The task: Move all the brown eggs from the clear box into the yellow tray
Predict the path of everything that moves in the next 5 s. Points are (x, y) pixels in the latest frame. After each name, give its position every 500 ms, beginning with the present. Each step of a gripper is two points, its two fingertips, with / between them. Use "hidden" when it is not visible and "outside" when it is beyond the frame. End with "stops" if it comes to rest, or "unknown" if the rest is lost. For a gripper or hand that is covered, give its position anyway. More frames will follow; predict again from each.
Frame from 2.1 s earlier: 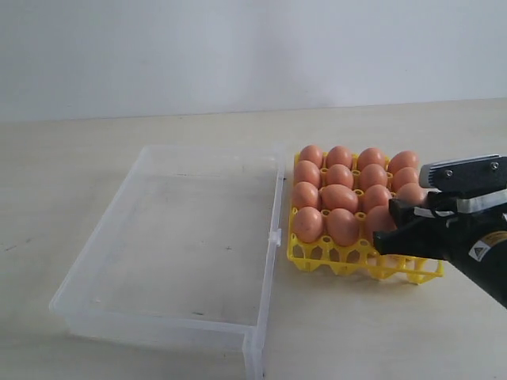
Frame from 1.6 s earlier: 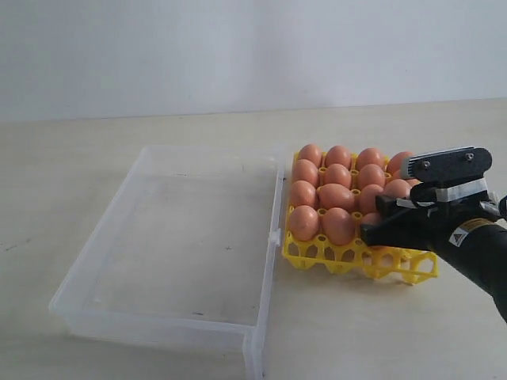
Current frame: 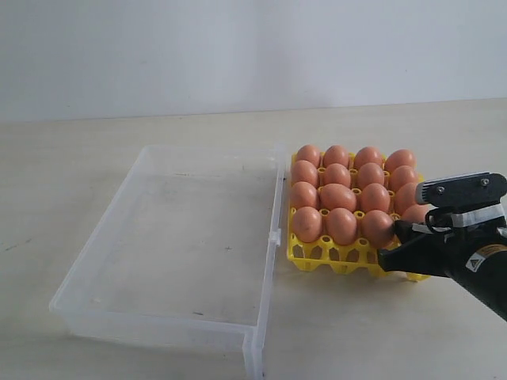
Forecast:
robot's right gripper: (398, 229)/(435, 222) (398, 229)/(436, 223) (401, 231)/(446, 226) (403, 220)/(450, 217) (407, 205)/(454, 203) (397, 162)/(445, 162) (415, 47)/(466, 52) outside outside outside outside

